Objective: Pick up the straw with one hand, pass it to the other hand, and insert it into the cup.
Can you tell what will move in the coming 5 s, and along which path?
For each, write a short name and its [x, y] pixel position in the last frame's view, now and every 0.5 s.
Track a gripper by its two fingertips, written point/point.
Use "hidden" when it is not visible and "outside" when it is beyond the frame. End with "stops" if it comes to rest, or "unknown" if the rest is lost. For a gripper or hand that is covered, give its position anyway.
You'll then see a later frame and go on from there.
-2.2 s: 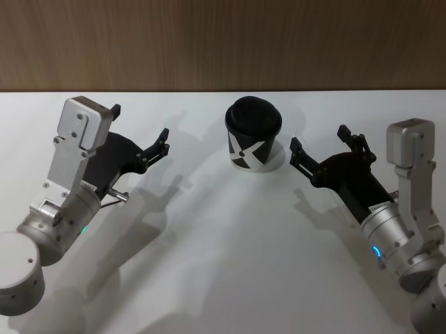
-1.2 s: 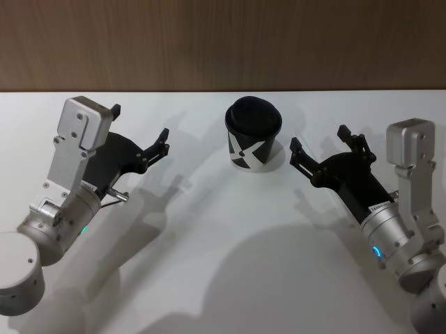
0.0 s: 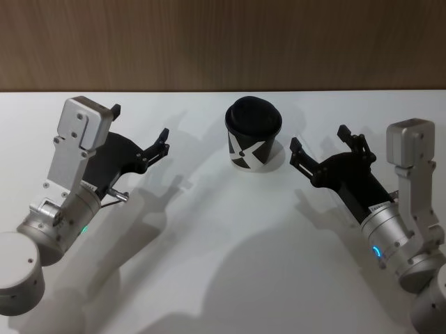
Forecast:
robot's right gripper: [295, 141]/[342, 128] [297, 144]/[342, 130] [298, 151]/[341, 137] [300, 165]/[342, 152] [305, 179]/[346, 164] [308, 188]/[349, 171] [310, 195]/[350, 178] [311, 200]/[350, 183] [312, 203]/[351, 186] [318, 201]/[344, 190] [329, 198]/[337, 195]

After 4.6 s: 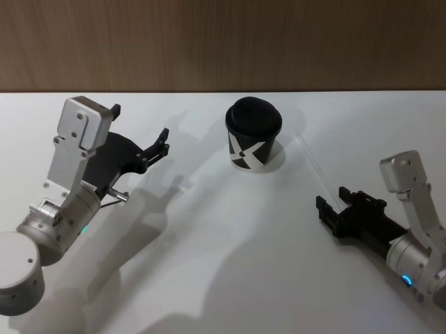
white translucent straw: [321, 175] [311, 175] [321, 171] [333, 146] [337, 107] [325, 75] [299, 58] [289, 56] [281, 54] stops
robot's left gripper: [118, 107]/[165, 131] [118, 107]/[165, 131] [118, 107]/[165, 131] [118, 107]/[165, 131] [118, 107]/[165, 131] [118, 107]/[165, 131] [118, 107]/[165, 131] [124, 105]/[169, 132] [130, 93]/[174, 119] [143, 70]/[184, 88] [176, 56]/[211, 65]
robot's right gripper: [320, 200]/[342, 191] [331, 198]/[336, 196] [337, 195]/[338, 195] [353, 173]/[355, 172] [363, 135]/[365, 135] [356, 106]/[357, 105] [341, 89]/[342, 87] [334, 86]/[335, 84] stops

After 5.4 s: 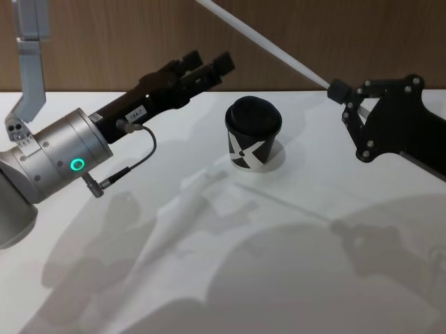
white translucent straw: [279, 53] [279, 53] [279, 53] [279, 53] [279, 53] [280, 53] [279, 53] [278, 54] [277, 56] [272, 57] [267, 55]
robot's left gripper: [200, 55]/[230, 59] [227, 51]/[251, 55] [240, 41]/[262, 44] [246, 30]/[264, 27] [250, 25]/[266, 19] [254, 21]/[265, 17] [255, 22]/[258, 21] [254, 23]/[255, 22] [255, 25]/[256, 25] [259, 31]/[260, 31] [260, 26]/[262, 27]
robot's right gripper: [331, 86]/[332, 83] [331, 86]/[332, 83] [331, 86]/[332, 83] [331, 86]/[332, 83] [331, 86]/[332, 83] [331, 86]/[332, 83] [331, 86]/[332, 83] [327, 88]/[333, 79] [314, 100]/[339, 63] [307, 114]/[350, 50] [306, 114]/[350, 50]

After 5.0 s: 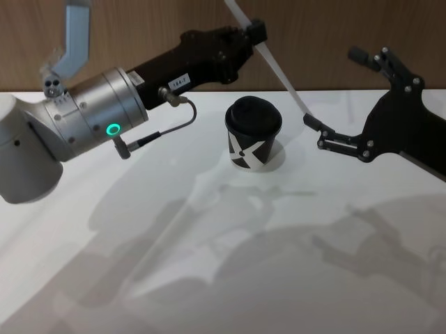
white translucent straw: [267, 55] [260, 51] [252, 46] [252, 51] [255, 51] [257, 51] [259, 51] [261, 53] [263, 56] [264, 61] [265, 69]
robot's left gripper: [260, 26]/[262, 27] [259, 19]/[261, 20] [256, 14]/[258, 16] [258, 24]/[260, 25] [260, 26]/[262, 28] [262, 24]/[264, 26] [265, 25]/[267, 27] [266, 27]/[268, 28] [269, 31]/[270, 32] [270, 36]/[271, 37] [272, 45]/[273, 46]

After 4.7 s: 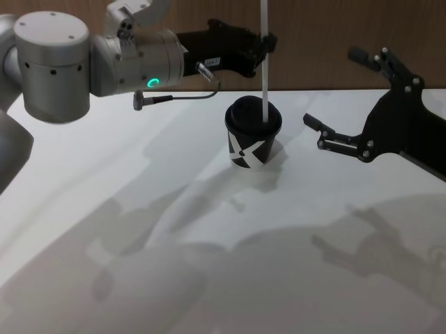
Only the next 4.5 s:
white translucent straw: [265, 63] [265, 73] [263, 81] [264, 94] [268, 112] stops
robot's left gripper: [271, 39]/[273, 40] [271, 52]/[272, 53] [268, 63]/[269, 64] [264, 63]/[273, 70] [257, 58]/[283, 77] [249, 61]/[284, 87] [243, 68]/[276, 96] [231, 56]/[266, 83] [212, 47]/[249, 72] [206, 45]/[244, 69]
robot's right gripper: [306, 114]/[350, 50] [306, 114]/[350, 50] [306, 114]/[350, 50] [306, 114]/[350, 50] [306, 114]/[350, 50] [305, 99]/[352, 37] [296, 73]/[347, 24] [284, 80]/[334, 44] [276, 82]/[327, 54] [274, 81]/[325, 54]

